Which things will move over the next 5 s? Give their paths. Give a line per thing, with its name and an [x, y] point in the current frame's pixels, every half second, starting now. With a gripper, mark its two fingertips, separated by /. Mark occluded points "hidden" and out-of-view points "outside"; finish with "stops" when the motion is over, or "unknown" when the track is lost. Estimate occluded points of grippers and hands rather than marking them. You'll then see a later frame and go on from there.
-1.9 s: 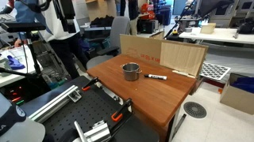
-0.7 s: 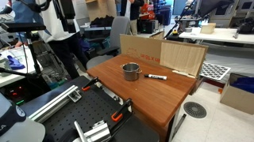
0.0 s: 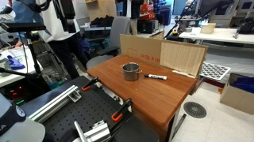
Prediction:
gripper: [73, 33]/[68, 32] [73, 33]/[68, 32] [73, 33]/[68, 32] [73, 33]/[68, 32] [73, 33]/[68, 32] [73, 33]/[68, 32] [73, 33]/[68, 32] [76, 35]/[73, 30] [100, 42]/[100, 31] [126, 45]/[130, 34] [144, 57]/[152, 47]

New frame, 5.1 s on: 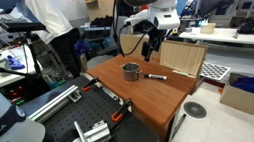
gripper: [147, 61]/[156, 52] [154, 72]/[161, 64] [157, 80]/[163, 72] [161, 84]/[165, 77] [165, 84]/[166, 81] [165, 83]/[166, 81] [171, 73]/[171, 71] [165, 69]/[166, 65] [160, 71]/[160, 63] [155, 80]/[155, 71] [159, 83]/[159, 73]

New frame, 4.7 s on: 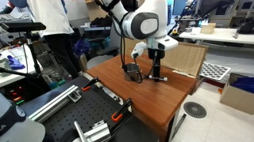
black and white marker: [156, 78] [156, 77] [156, 76] [155, 72] [149, 65] [143, 63] [139, 65] [140, 61] [140, 63] [137, 66] [134, 68]
gripper: [157, 81]/[157, 72] [161, 83]/[160, 75] [162, 79]/[162, 76] [161, 76]/[161, 74] [155, 67]/[155, 65] [146, 66]/[146, 64] [146, 66]/[146, 64] [146, 61]/[147, 59] [146, 63]/[146, 61] [144, 65]/[144, 63] [141, 68]/[141, 65]

